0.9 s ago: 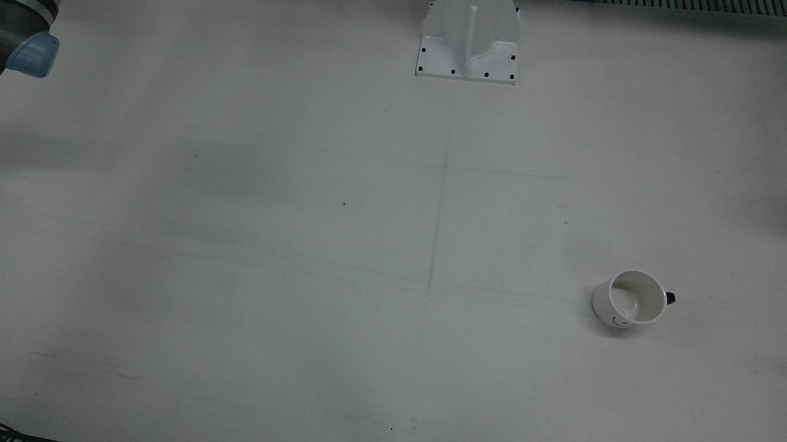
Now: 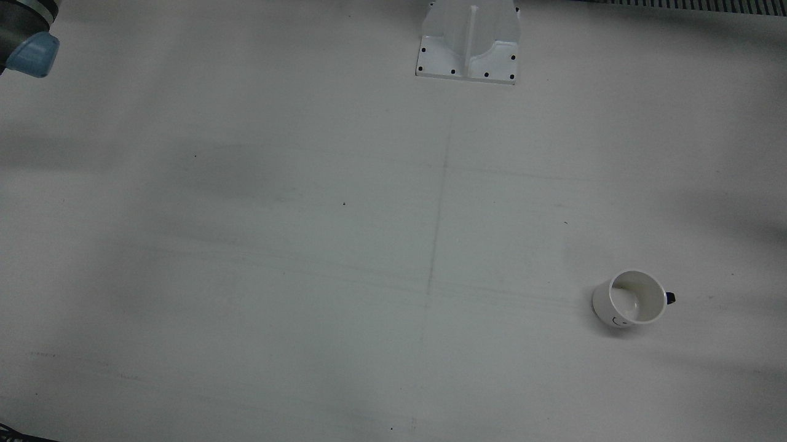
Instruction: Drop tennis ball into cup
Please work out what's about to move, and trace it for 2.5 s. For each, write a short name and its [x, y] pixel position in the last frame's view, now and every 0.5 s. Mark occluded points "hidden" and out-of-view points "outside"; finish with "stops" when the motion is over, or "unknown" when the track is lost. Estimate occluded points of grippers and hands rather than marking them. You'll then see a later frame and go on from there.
yellow tennis ball: hidden hidden [677, 304] [640, 303] [630, 303] [630, 304]

